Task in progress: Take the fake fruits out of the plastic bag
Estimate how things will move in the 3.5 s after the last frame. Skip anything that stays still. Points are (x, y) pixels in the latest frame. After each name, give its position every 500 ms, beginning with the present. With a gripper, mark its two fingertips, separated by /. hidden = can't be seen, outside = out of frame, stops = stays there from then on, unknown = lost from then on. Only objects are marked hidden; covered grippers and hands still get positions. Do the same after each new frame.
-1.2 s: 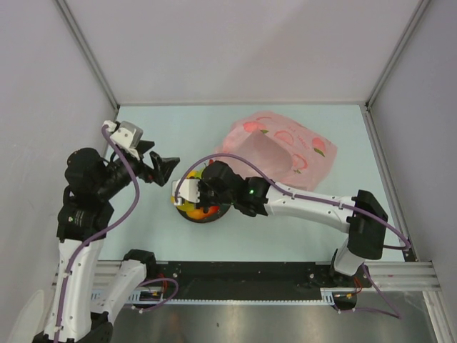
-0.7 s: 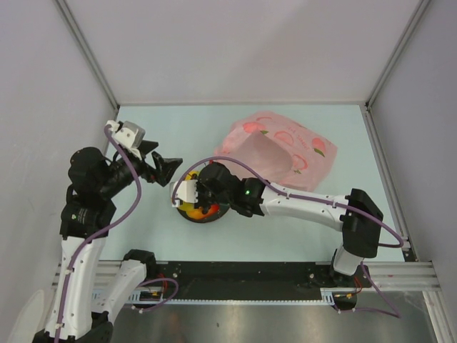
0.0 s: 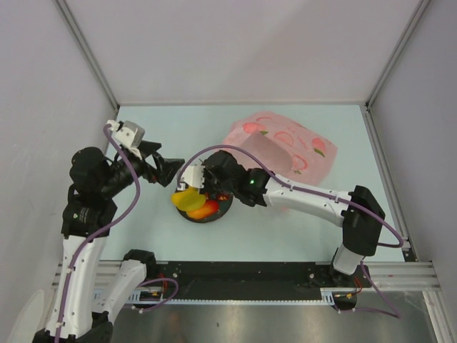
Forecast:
dark purple grape bunch: (206, 189) (205, 191) (200, 195) (198, 196) (199, 194) stops
pink peach-print plastic bag: (278, 154) (278, 154) (278, 154) (278, 154) (278, 154) (278, 154) (288, 158) (290, 159)
robot's left gripper: (162, 144)/(184, 158) (163, 144)/(184, 158) (164, 145)/(185, 159) (165, 145)/(186, 159) (157, 141)/(181, 152) (149, 140)/(174, 147) (144, 150)/(169, 153) (144, 153)/(169, 155)
robot's right gripper: (207, 176)/(207, 174) (201, 182)/(201, 180) (196, 189)/(195, 187) (193, 194)/(193, 175) (202, 190)/(206, 167) (248, 196)/(252, 188) (282, 182)/(292, 175) (293, 192)/(313, 175)

